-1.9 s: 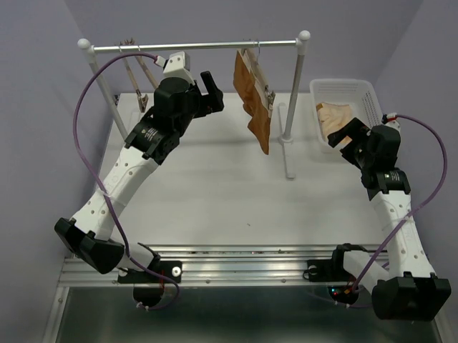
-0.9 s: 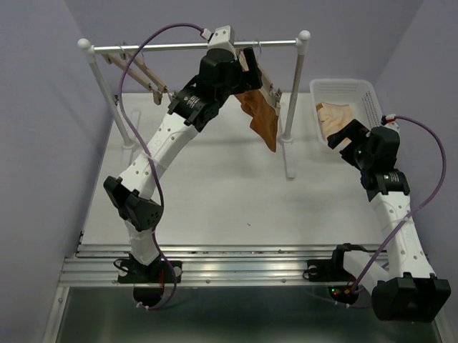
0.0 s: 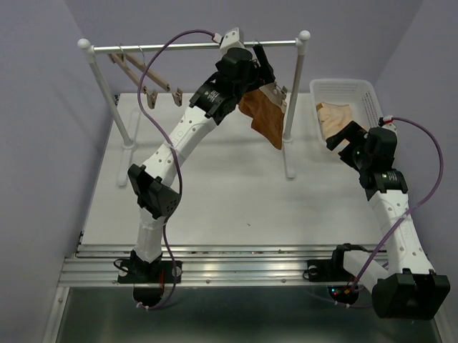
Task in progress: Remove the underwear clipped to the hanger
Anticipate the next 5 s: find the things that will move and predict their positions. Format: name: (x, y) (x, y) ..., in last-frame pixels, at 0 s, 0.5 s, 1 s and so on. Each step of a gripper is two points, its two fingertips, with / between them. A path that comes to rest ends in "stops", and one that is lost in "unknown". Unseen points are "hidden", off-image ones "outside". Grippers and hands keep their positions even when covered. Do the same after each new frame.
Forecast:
wooden clip hanger: (261, 70) (258, 70) (255, 70) (252, 67) (254, 65) (252, 58) (251, 72) (246, 107) (236, 150) (231, 174) (229, 186)
brown underwear with beige waistband: (261, 103) (253, 99) (249, 101) (248, 101) (248, 100) (246, 96) (245, 109) (239, 141) (235, 172) (230, 196) (225, 209)
robot's left gripper: (246, 78)/(271, 70) (251, 77)/(268, 71) (245, 78)/(262, 74) (249, 78)/(252, 78) (251, 78)/(254, 78) (249, 72)/(252, 72) (247, 84)/(250, 85) (243, 113)/(246, 114) (228, 159)/(231, 160) (226, 193)/(229, 195) (222, 195)/(225, 197)
robot's right gripper: (329, 139)/(348, 154) (328, 140)/(347, 154) (327, 140)/(346, 154) (325, 140)/(344, 154) (324, 140)/(343, 154) (324, 140)/(343, 154) (323, 140)/(342, 153) (312, 141)/(331, 149) (297, 159)/(305, 136) (272, 159)/(267, 131) (269, 178)/(258, 151)

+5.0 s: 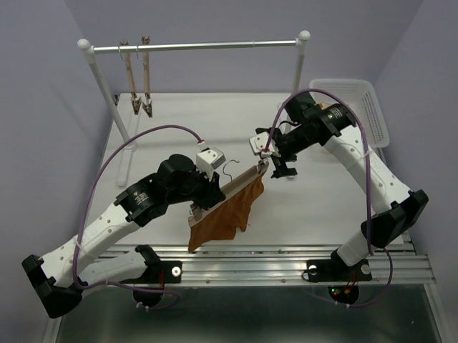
brown underwear with beige waistband: (225, 209) (225, 210) (224, 211) (223, 213) (223, 213) (230, 207) (232, 204) (232, 206) (231, 207) (220, 215) (209, 222)
robot's right gripper: (269, 178)/(258, 151) (268, 181)/(256, 155) (267, 181)/(258, 162) (265, 176)/(261, 167) (264, 175)/(261, 168) (266, 170)/(263, 162) (272, 170)/(268, 162) (274, 175)/(267, 161) (274, 176)/(267, 160) (273, 169)/(272, 167) (273, 171)/(272, 167)

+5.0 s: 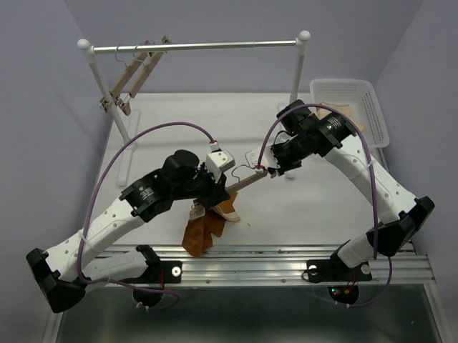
wooden clip hanger: (233, 188) (231, 177) (229, 157) (234, 145) (244, 144) (250, 146) (255, 146) (262, 139) (258, 136) (255, 137) (253, 134)
brown underwear with beige waistband: (209, 222) (211, 217) (217, 212) (225, 208) (231, 210) (239, 213) (242, 216) (250, 209) (250, 207) stops
robot's left gripper: (228, 193)/(230, 196) (226, 187)/(228, 189) (223, 167)/(226, 169) (230, 157)/(232, 158) (241, 158)/(243, 159) (247, 161)/(249, 163) (237, 161)/(252, 170) (228, 168)/(243, 176) (227, 173)/(239, 179) (229, 175)/(241, 180) (230, 176)/(238, 179)
robot's right gripper: (273, 171)/(271, 166) (269, 165)/(267, 135) (251, 137)/(270, 113) (249, 143)/(264, 130) (244, 141)/(251, 132) (246, 135)/(246, 135) (247, 137)/(247, 136) (257, 129)/(257, 128) (253, 125)/(253, 125) (250, 128)/(250, 128) (248, 125)/(248, 125)

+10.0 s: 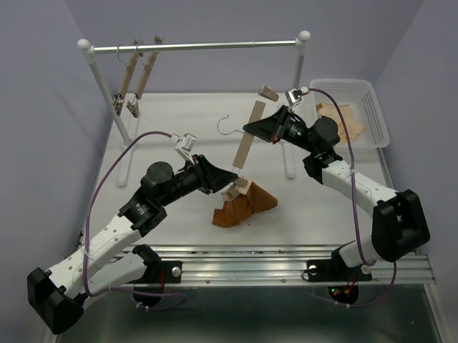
wooden clip hanger: (248, 134) (245, 134) (247, 133) (246, 134) (248, 137) (232, 128) (219, 118) (218, 113) (221, 112) (208, 110) (203, 110)
brown underwear with beige waistband: (244, 204) (237, 205) (239, 202) (242, 202) (246, 204) (241, 195) (233, 187) (234, 184) (234, 185) (232, 183) (230, 182)
robot's left gripper: (232, 173)/(237, 174) (224, 167)/(228, 167) (236, 173)/(240, 173) (235, 169)/(248, 170) (239, 158)/(250, 160) (244, 156)/(245, 156) (227, 137)/(228, 137) (227, 133)/(229, 133) (234, 132)/(235, 132) (222, 128)/(223, 128) (214, 132)/(215, 131)
robot's right gripper: (243, 126)/(243, 126) (242, 126)/(241, 127) (241, 126)/(241, 126) (240, 128)/(240, 128) (242, 131)/(242, 131) (242, 137)/(243, 135) (253, 159)/(256, 157) (250, 164)/(248, 169) (250, 156)/(244, 165) (252, 158)/(246, 163) (261, 174)/(267, 148)

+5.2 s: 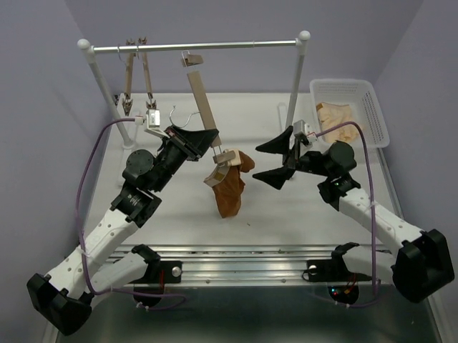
wooden clip hanger: (203, 110) (215, 112) (219, 113) (217, 111) (215, 109) (215, 112) (219, 124) (227, 139) (229, 136) stops
brown underwear with beige waistband: (229, 182) (235, 185) (239, 188) (241, 192) (246, 191) (248, 190) (248, 185) (247, 178) (248, 178) (246, 184) (244, 186)
robot's left gripper: (215, 129)/(216, 129) (224, 134)/(225, 134) (228, 134)/(229, 134) (226, 131)/(227, 131) (226, 130)/(227, 130) (226, 133)/(227, 133) (223, 140)/(233, 139) (219, 151)/(228, 148) (222, 158)/(229, 153) (230, 160)/(235, 152) (228, 158)/(231, 151)
robot's right gripper: (252, 174)/(255, 148) (249, 173)/(243, 156) (246, 164)/(238, 159) (242, 170)/(239, 168) (242, 167)/(241, 163) (240, 162)/(240, 162) (242, 155)/(242, 155) (240, 152)/(240, 152) (240, 153)/(240, 152) (237, 154)/(237, 154) (236, 162)/(236, 162)

